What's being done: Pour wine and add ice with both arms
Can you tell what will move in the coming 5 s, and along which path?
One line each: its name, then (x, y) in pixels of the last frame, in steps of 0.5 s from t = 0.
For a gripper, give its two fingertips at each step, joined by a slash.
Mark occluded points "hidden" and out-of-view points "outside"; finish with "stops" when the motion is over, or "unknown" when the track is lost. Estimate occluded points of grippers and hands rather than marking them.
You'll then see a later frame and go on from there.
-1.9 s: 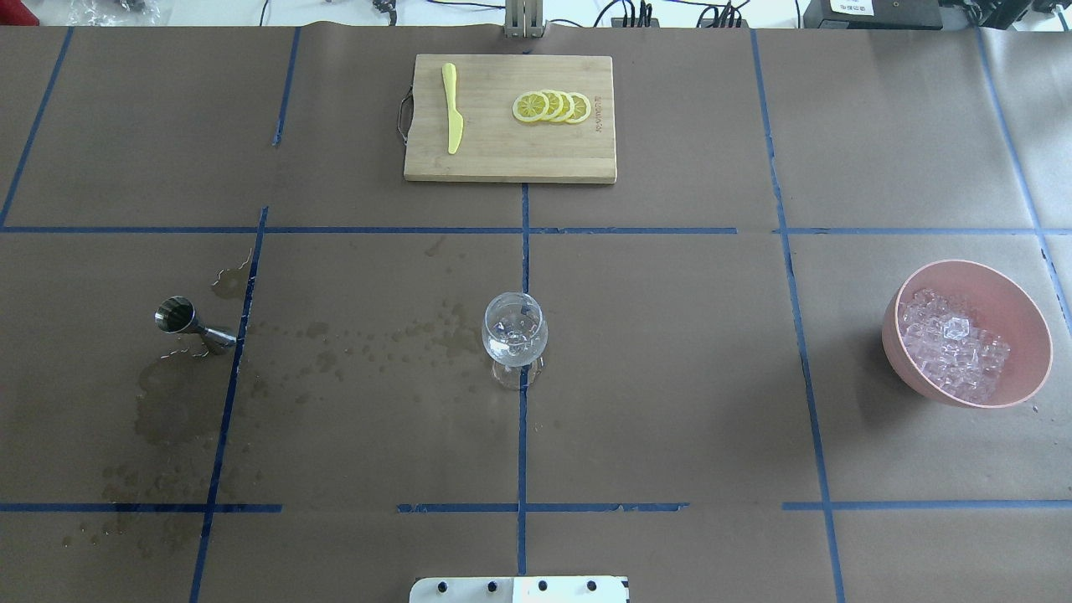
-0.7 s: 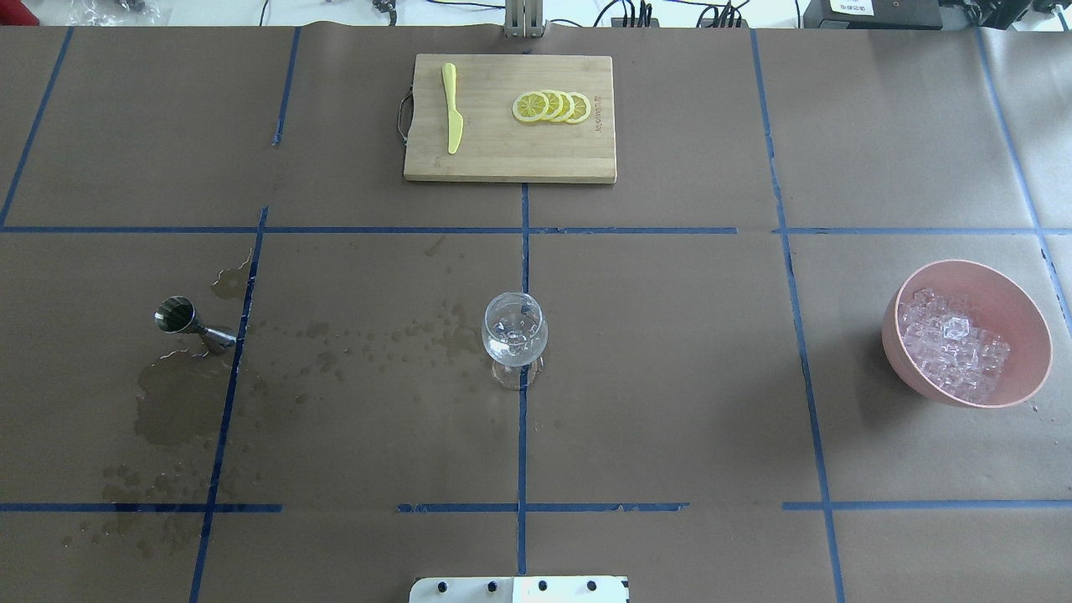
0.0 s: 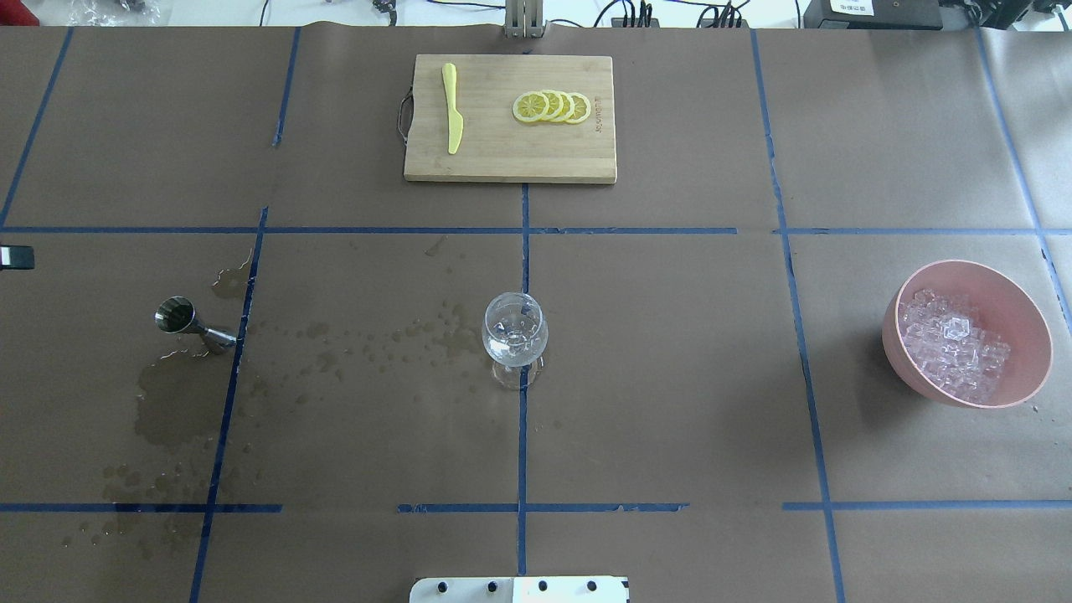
robot's left gripper: outside/(30, 262) (36, 344)/(108, 334) (71, 397)/(144, 380) (95, 389)/(166, 373) (139, 368)/(205, 357) (170, 358)/(235, 350) (163, 333)/(228, 325) (170, 326)/(230, 318) (174, 318)/(229, 310) (179, 316)/(229, 308) (188, 311)/(222, 306)
robot's right gripper: outside outside outside outside (1035, 176)/outside stops

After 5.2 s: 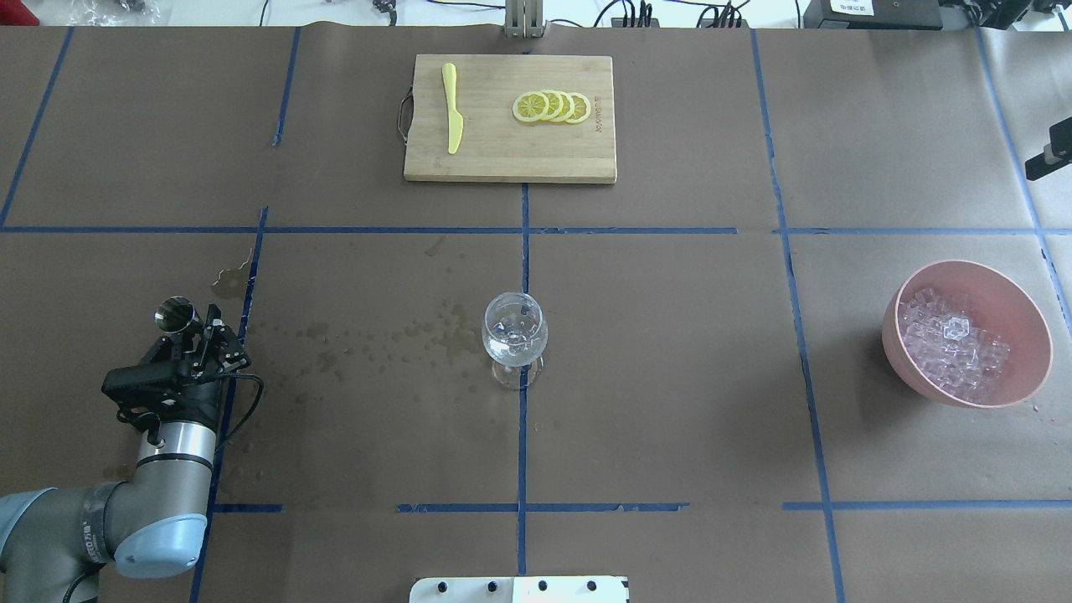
steel jigger: (194, 325) (189, 312) (194, 292) (215, 270) (263, 245) (311, 221) (366, 244) (402, 273) (425, 292) (437, 290) (448, 287)
robot's left gripper: (192, 310)/(217, 306) (193, 296)/(208, 293) (204, 275)/(219, 272) (228, 251)/(244, 250) (295, 208)/(313, 209) (326, 197)/(345, 200) (372, 232)/(390, 236) (401, 253)/(419, 257) (420, 275)/(437, 281) (429, 270)/(446, 277) (438, 264)/(455, 272)
robot's right gripper: (1030, 174)/outside (1031, 174)/outside (1030, 174)/outside (1030, 175)/outside (1030, 175)/outside (1030, 175)/outside (1030, 175)/outside (1031, 177)/outside (1032, 178)/outside (1030, 186)/outside (1002, 218)/outside

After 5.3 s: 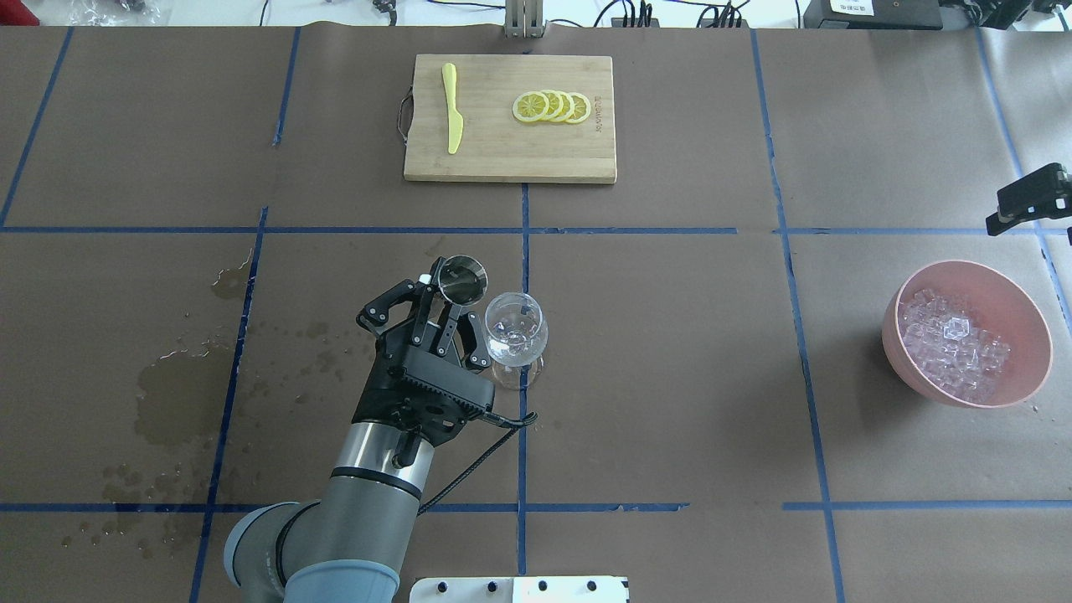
steel jigger: (454, 285) (457, 285) (456, 278) (453, 275) (447, 273) (441, 271) (439, 268) (440, 267) (441, 270) (440, 275) (436, 281)
robot's left gripper: (442, 263)/(458, 272) (445, 263)/(459, 273) (447, 254)/(460, 263) (442, 246)/(453, 256) (439, 244)/(448, 255) (436, 240)/(443, 250) (437, 235)/(442, 245) (436, 234)/(438, 244) (441, 238)/(442, 248) (435, 243)/(440, 253) (424, 252)/(437, 260)
robot's right gripper: (990, 232)/(1066, 241) (984, 242)/(1060, 251) (978, 246)/(1054, 254) (971, 247)/(1047, 256) stops

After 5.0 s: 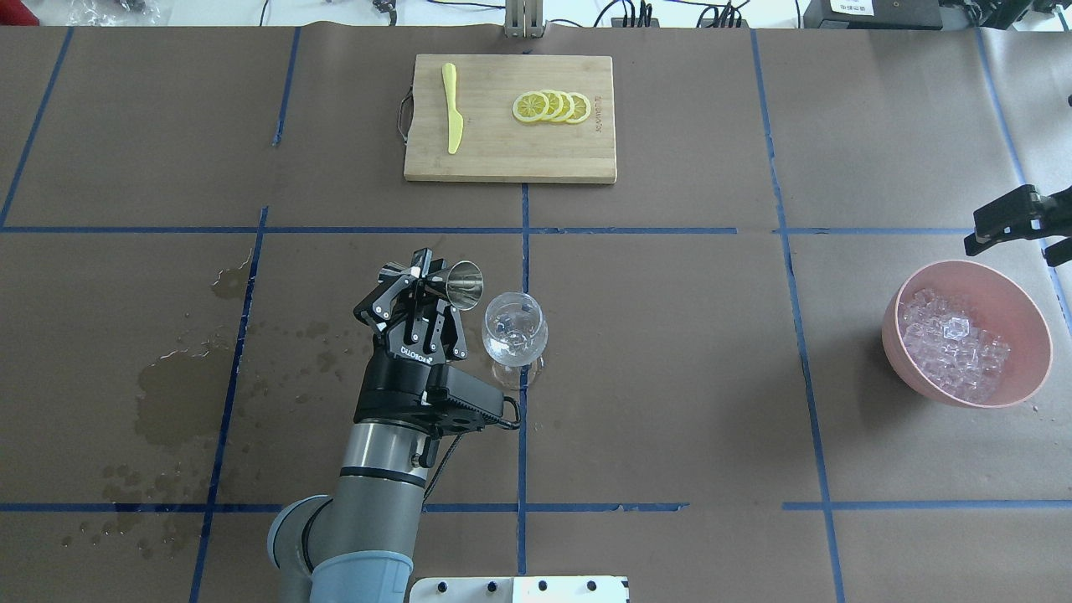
steel jigger: (435, 281) (425, 272) (423, 260) (413, 234) (367, 200) (291, 175) (247, 162) (243, 164) (238, 168) (201, 196) (185, 248)
robot's left gripper: (424, 252)/(436, 260) (413, 242)/(430, 249) (418, 229)/(436, 236) (411, 206)/(430, 213) (366, 175)/(384, 182) (273, 142)/(291, 151) (260, 141)/(279, 151) (254, 145)/(272, 154) (251, 147)/(269, 157) (211, 180)/(229, 188) (199, 234)/(214, 237)
robot's right gripper: (969, 249)/(1044, 258) (949, 251)/(1024, 258) (946, 282)/(1018, 284) (945, 301)/(1016, 302) (938, 314)/(1010, 315) (934, 324)/(1004, 325) (932, 328)/(997, 332) (935, 331)/(983, 333) (947, 330)/(963, 331) (955, 316)/(972, 318) (955, 309)/(971, 310)

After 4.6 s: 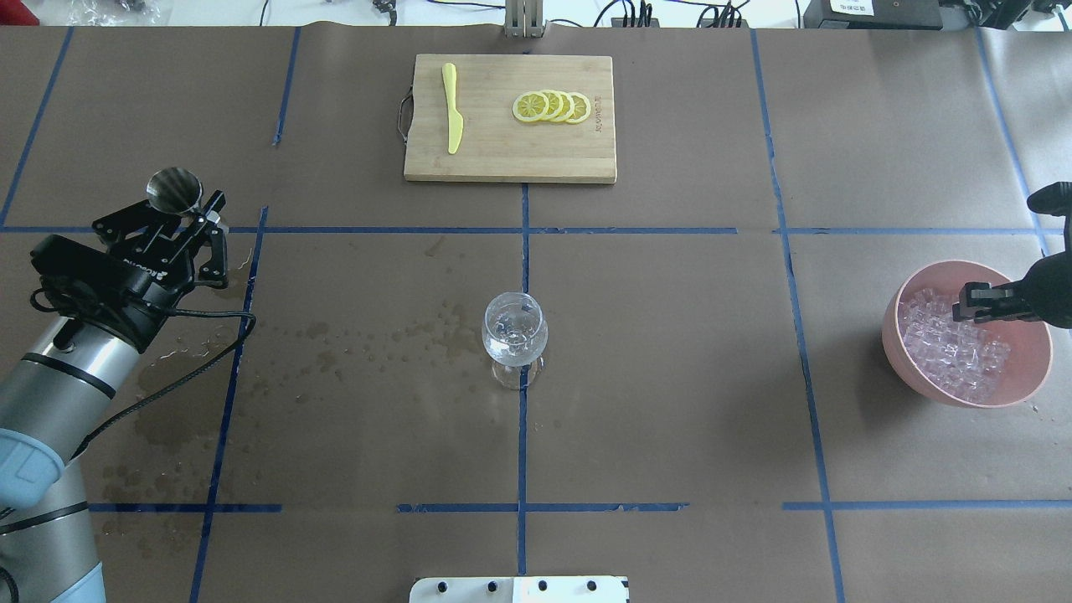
steel jigger: (191, 204) (183, 259) (177, 291) (171, 320) (169, 340) (174, 345) stops
clear ice cube: (958, 312) (954, 307) (955, 291) (958, 274) (958, 261) (954, 255) (950, 250) (926, 226) (884, 206) (825, 193) (772, 196)
robot's left gripper: (203, 187)/(220, 195) (204, 246)/(218, 249) (204, 300)/(217, 301) (187, 317)/(201, 318) (184, 325)/(198, 326) (187, 329)/(202, 331) (186, 331)/(209, 334) (186, 332)/(213, 335) (173, 339)/(228, 348) (175, 352)/(234, 366) (151, 360)/(209, 376)
robot's right gripper: (956, 314)/(973, 315) (953, 308)/(970, 310) (945, 303)/(962, 304) (953, 283)/(969, 285) (955, 260)/(970, 263) (953, 257)/(968, 260) (951, 255)/(966, 258) (926, 229)/(941, 233) (882, 208)/(897, 213) (822, 196)/(837, 202) (764, 200)/(779, 206)

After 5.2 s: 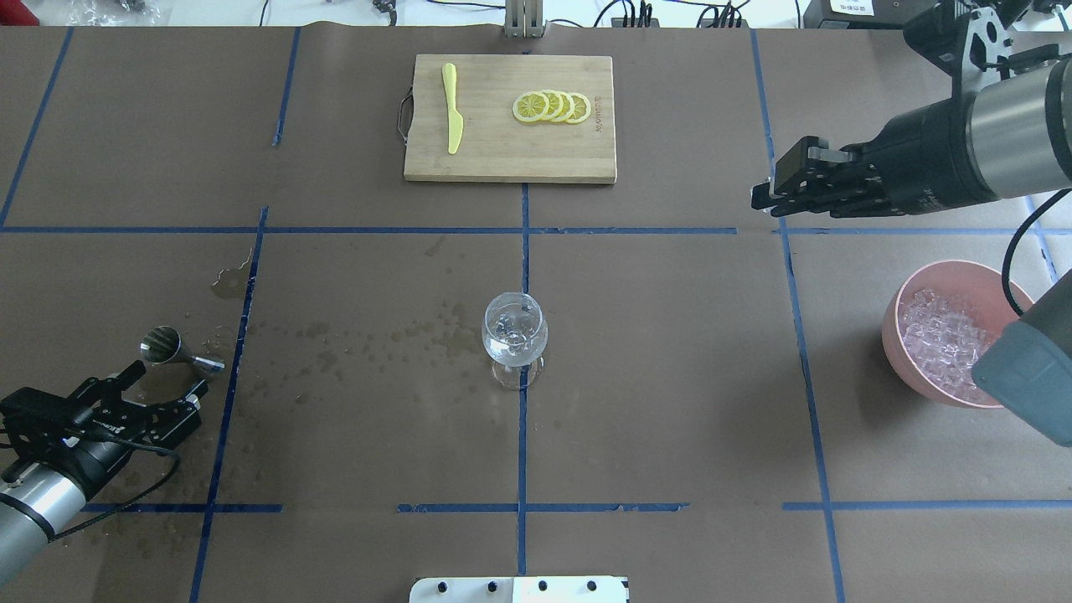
clear ice cube: (757, 198) (721, 198) (638, 222) (555, 251) (521, 288) (512, 314) (514, 330) stops
robot's left gripper: (147, 365)/(205, 382) (127, 388)/(182, 410) (112, 420)/(163, 448) (93, 451)/(135, 483) (64, 456)/(98, 487) (57, 465)/(87, 497) (47, 474)/(72, 507) (74, 455)/(104, 483) (122, 400)/(162, 421) (136, 261)/(186, 276) (26, 131)/(84, 150)
robot's right gripper: (753, 199)/(768, 205) (695, 203)/(711, 209) (607, 228)/(623, 233) (555, 254)/(571, 258) (514, 295)/(532, 297) (507, 305)/(524, 308) (485, 296)/(539, 308) (474, 290)/(546, 308) (478, 289)/(551, 307) (519, 237)/(591, 259) (640, 186)/(712, 195)

